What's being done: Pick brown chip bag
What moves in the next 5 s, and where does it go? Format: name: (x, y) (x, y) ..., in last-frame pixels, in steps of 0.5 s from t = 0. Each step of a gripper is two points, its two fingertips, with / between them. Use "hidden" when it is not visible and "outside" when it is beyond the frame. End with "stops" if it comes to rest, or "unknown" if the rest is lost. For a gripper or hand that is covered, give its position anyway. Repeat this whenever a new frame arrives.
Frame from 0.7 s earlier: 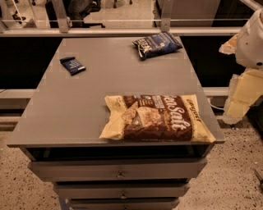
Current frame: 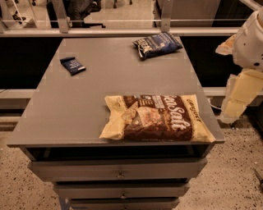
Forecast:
brown chip bag: (156, 118) (156, 118) (156, 118) (156, 118) (153, 120) (150, 120) (148, 118) stops
robot gripper: (226, 121)/(217, 51) (203, 125)/(199, 63) (180, 129)/(181, 75) (160, 133)/(165, 85) (146, 131)/(150, 95) (134, 127)/(137, 105) (131, 122)/(134, 109) stops

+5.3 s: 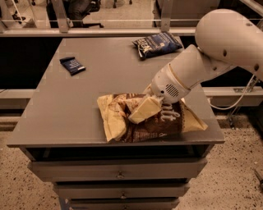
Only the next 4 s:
brown chip bag: (148, 117) (146, 117) (146, 117) (147, 115) (147, 114) (145, 109) (136, 98) (127, 72) (128, 45)
robot gripper: (131, 120)/(134, 108) (129, 120)/(137, 92) (130, 123)/(141, 76) (130, 118)/(138, 84) (129, 113)/(134, 93) (127, 104)/(130, 94) (123, 90)/(125, 82) (119, 63)/(122, 55) (124, 32)/(127, 23)

